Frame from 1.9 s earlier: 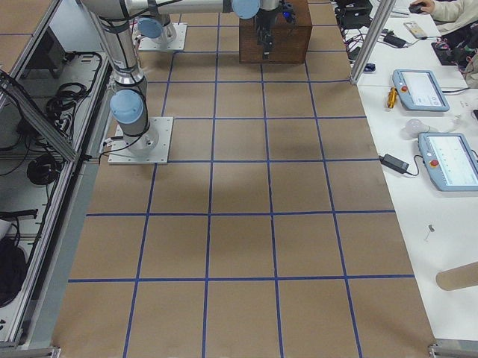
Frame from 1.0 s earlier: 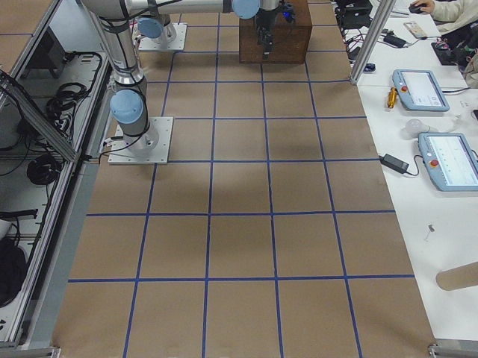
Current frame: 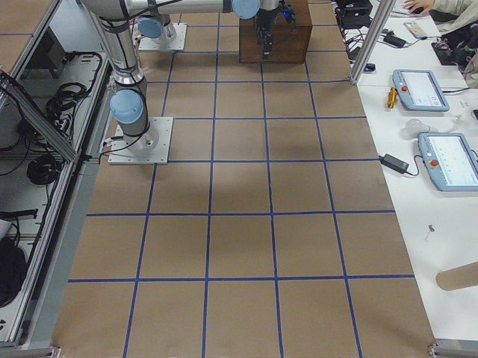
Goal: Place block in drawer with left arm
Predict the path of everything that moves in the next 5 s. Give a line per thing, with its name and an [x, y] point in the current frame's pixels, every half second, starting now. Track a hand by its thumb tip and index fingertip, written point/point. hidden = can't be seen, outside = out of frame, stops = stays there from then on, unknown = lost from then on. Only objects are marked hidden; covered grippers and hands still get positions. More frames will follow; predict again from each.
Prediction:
human hand: [411, 10]/[404, 6] [419, 8]/[412, 4] [427, 7]/[420, 2] [434, 14]/[429, 15] [439, 21]/[437, 25] outside outside outside outside outside outside

